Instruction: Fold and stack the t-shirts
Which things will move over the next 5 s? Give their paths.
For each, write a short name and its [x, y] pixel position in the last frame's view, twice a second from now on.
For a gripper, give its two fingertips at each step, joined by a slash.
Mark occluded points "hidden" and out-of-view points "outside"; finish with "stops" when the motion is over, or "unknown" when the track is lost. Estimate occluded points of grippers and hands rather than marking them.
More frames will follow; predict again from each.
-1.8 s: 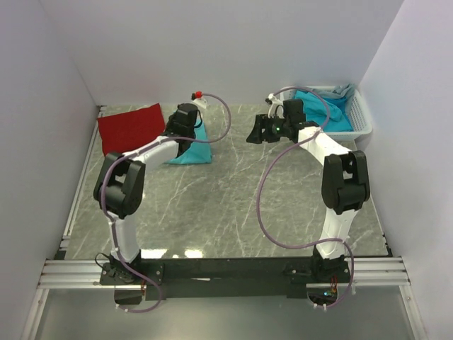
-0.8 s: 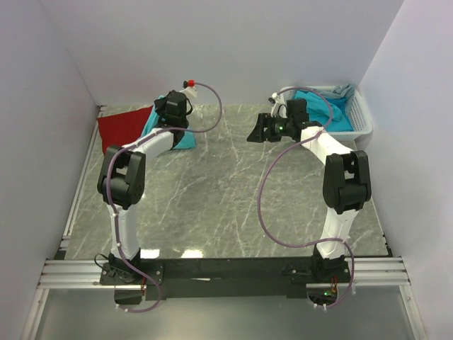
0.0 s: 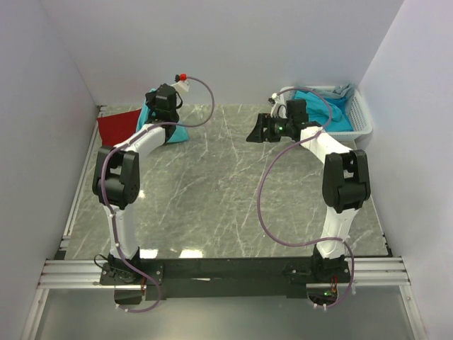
folded turquoise t-shirt: [159, 122] [150, 116] [148, 118] [146, 120] [142, 121] [137, 125] stops
robot's left gripper: [149, 95]/[149, 95] [143, 87]/[143, 87] [136, 91]/[136, 91] [128, 91]/[128, 91] [119, 92]/[119, 93] [76, 89]/[100, 87] [108, 133]/[122, 121] [117, 143]/[121, 130] [121, 143]/[123, 131] [121, 140]/[122, 135] [116, 137]/[116, 137]

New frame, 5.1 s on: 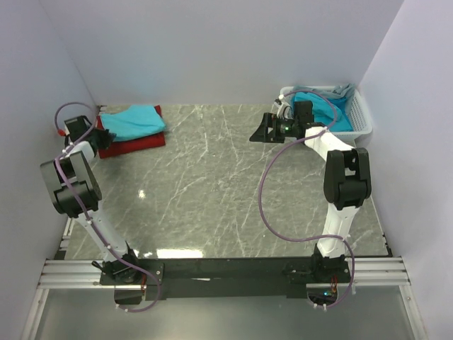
robot's left gripper: [114, 134]/[114, 134] [110, 121]/[110, 121] [103, 141]/[107, 128] [127, 125]/[135, 115] [143, 130]/[155, 126] [148, 133]/[155, 132] [149, 136]/[149, 136] [144, 131]/[144, 131] [142, 140]/[153, 141] [137, 116]/[141, 114] [146, 132]/[146, 132]

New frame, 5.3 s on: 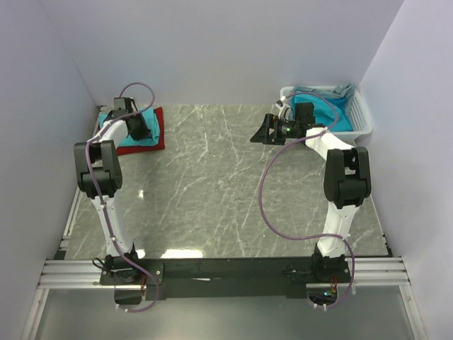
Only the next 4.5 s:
robot's left gripper: [152, 136]/[152, 136] [160, 136]/[160, 136] [119, 120]/[122, 116] [127, 145]/[128, 143] [124, 142]/[126, 139] [140, 130]/[141, 127] [153, 141]/[155, 138] [128, 117]/[145, 109] [129, 129]/[149, 123] [143, 143]/[166, 143]
robot's right gripper: [251, 140]/[262, 142] [252, 140]/[263, 142] [253, 139]/[264, 142] [253, 139]/[264, 142] [253, 139]/[264, 141] [254, 139]/[265, 141] [254, 139]/[265, 141] [255, 140]/[267, 141] [279, 113]/[299, 105] [312, 137]/[338, 139]

